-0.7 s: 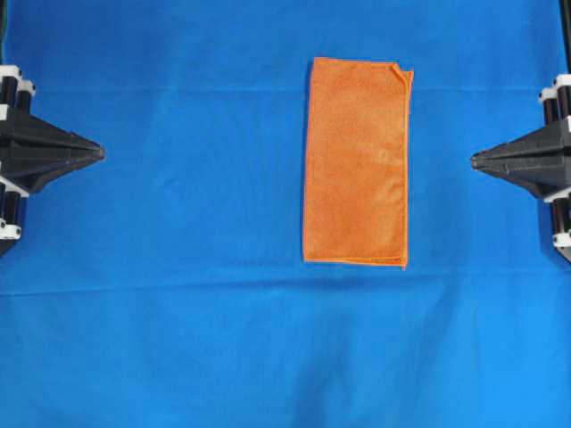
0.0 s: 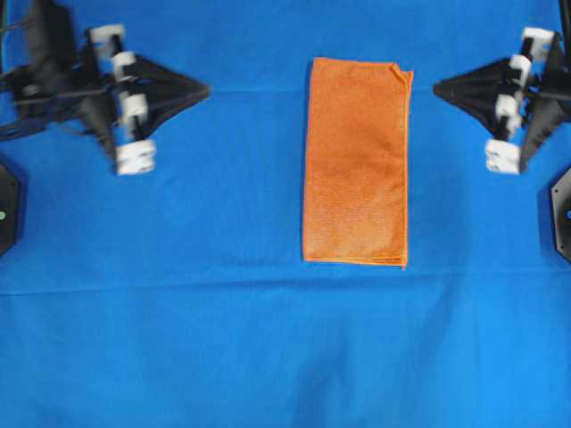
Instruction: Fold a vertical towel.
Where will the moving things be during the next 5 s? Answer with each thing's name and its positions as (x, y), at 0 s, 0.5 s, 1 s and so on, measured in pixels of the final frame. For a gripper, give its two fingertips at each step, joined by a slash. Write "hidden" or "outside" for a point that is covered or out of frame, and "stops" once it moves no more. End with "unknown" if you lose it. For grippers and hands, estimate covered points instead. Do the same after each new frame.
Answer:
orange towel: (357, 162) (357, 162) (357, 161) (356, 159) (357, 152) (359, 145) (359, 167) (359, 191) (360, 195) stops
robot's left gripper: (207, 88)/(209, 95) (279, 41)/(301, 83) (301, 51)/(322, 85) (311, 72)/(314, 77) (312, 67)/(315, 73) (311, 56)/(314, 62) (311, 115)/(312, 121) (309, 198)/(309, 206) (305, 219)/(305, 226) (312, 207)/(310, 228) (298, 210)/(292, 257)
robot's right gripper: (431, 100)/(438, 83) (402, 81)/(431, 42) (390, 87)/(419, 54) (398, 77)/(408, 65) (397, 72)/(407, 60) (398, 50)/(409, 37) (402, 108)/(410, 93) (410, 184)/(413, 167) (406, 204)/(409, 188) (400, 223)/(405, 193) (405, 239)/(410, 190)

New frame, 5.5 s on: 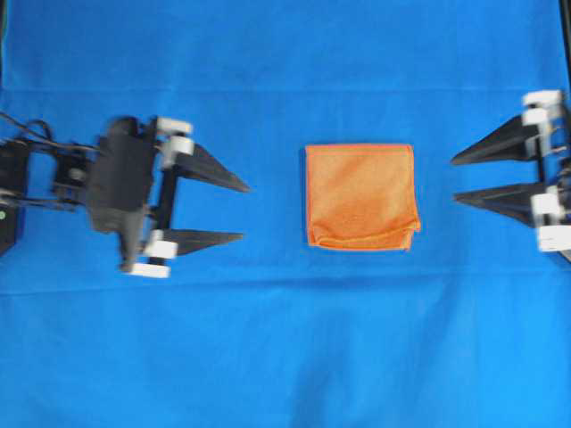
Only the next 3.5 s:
robot's left gripper: (248, 188)/(240, 244) (147, 157)/(138, 218) (80, 150)/(74, 205) stops
robot's right gripper: (451, 213)/(449, 153) (503, 186)/(503, 122) (492, 197)/(491, 140) (485, 201)/(484, 145) stops

